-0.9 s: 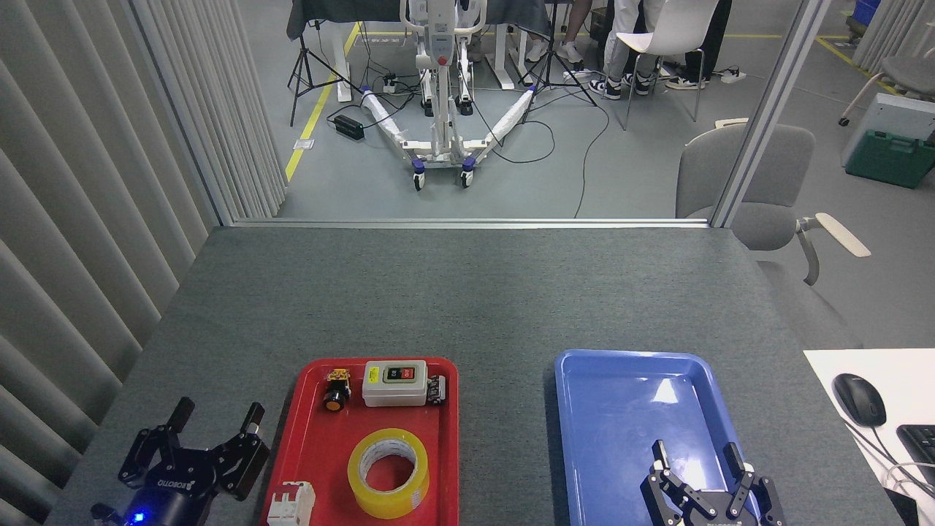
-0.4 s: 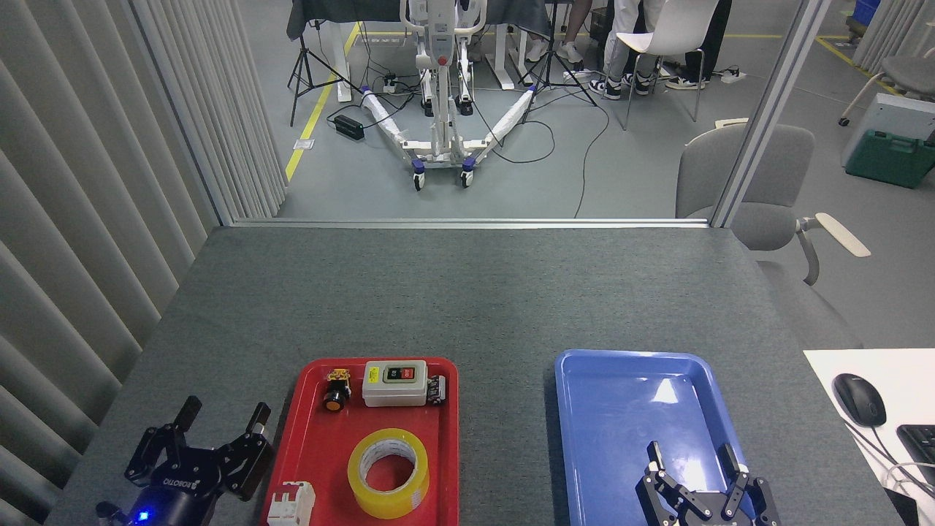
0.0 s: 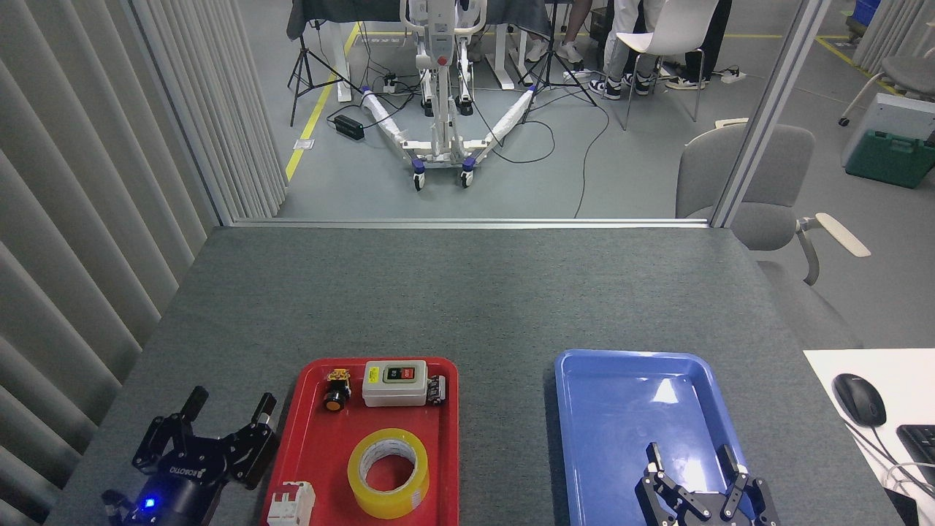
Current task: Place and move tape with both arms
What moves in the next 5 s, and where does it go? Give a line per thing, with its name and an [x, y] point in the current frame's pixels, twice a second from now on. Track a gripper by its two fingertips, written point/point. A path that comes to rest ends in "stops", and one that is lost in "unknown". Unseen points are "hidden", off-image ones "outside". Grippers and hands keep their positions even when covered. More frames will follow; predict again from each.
yellow tape roll: [389, 473] [389, 473] [389, 473] [389, 473] [384, 472] [397, 465] [514, 449] [526, 435] [534, 456] [551, 471] [570, 485]
robot's left gripper: [211, 385]/[273, 393] [266, 373]/[321, 387] [333, 408]/[382, 425] [325, 438]/[373, 453] [339, 457]/[352, 461] [374, 452]/[374, 452] [509, 439]/[509, 439] [521, 427]/[521, 427] [528, 448]/[528, 448] [544, 462]/[544, 462] [566, 481]/[566, 481]
robot's right gripper: [716, 445]/[651, 445] [716, 445]/[650, 445] [715, 445]/[650, 446] [716, 445]/[650, 446] [717, 444]/[652, 446] [718, 446]/[652, 447] [711, 447]/[647, 451] [677, 463]/[626, 509] [632, 464]/outside [570, 489]/outside [540, 523]/[540, 523]

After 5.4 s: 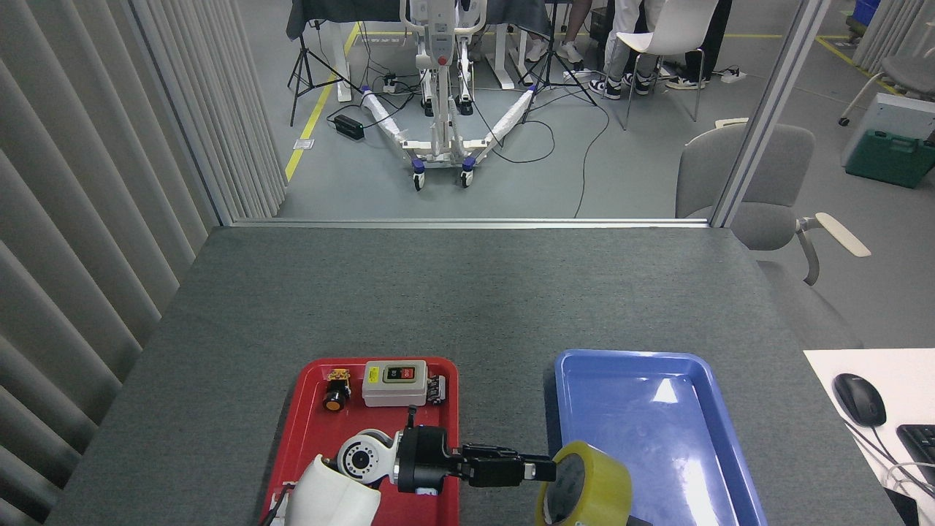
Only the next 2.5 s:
yellow tape roll: [584, 495] [612, 490] [691, 459] [708, 463] [683, 460] [676, 457]
robot's left gripper: [538, 457]/[549, 471] [431, 372]/[441, 379] [303, 406]/[357, 412] [295, 390]/[359, 400] [282, 364]/[347, 377] [284, 352]/[350, 368]
robot's right gripper: [545, 525]/[545, 525] [570, 513]/[570, 513] [653, 470]/[653, 470] [669, 465]/[669, 465] [689, 461]/[628, 454] [720, 390]/[657, 381]

